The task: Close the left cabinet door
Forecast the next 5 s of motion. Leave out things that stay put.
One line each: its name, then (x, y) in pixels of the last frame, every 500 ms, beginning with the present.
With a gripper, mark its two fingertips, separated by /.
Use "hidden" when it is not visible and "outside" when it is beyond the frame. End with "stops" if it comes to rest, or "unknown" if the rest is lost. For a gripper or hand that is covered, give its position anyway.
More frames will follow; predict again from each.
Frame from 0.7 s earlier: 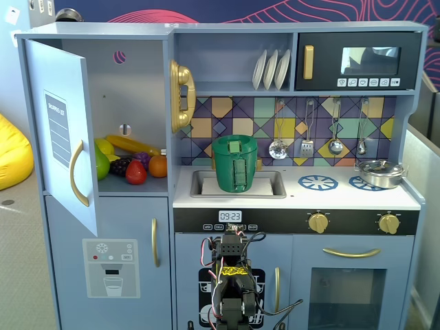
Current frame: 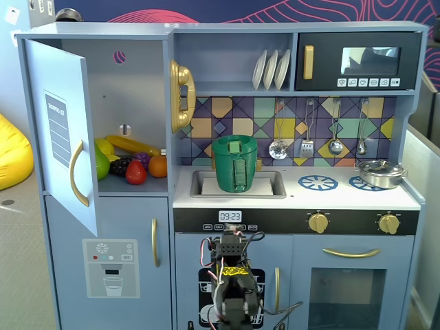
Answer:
blue cabinet door with shopping list: (61, 133) (61, 133) (61, 133) (66, 131) (73, 129) (93, 122) (95, 119) (97, 117) stops
black robot gripper: (231, 254)/(231, 260) (152, 249)/(151, 256) (74, 244)/(72, 253) (57, 234)/(53, 243) (56, 222)/(50, 231) (106, 186)/(100, 195) (129, 196)/(124, 204) (152, 206)/(148, 214) (187, 226)/(186, 233) (231, 255)/(231, 260) (231, 257)/(231, 263)

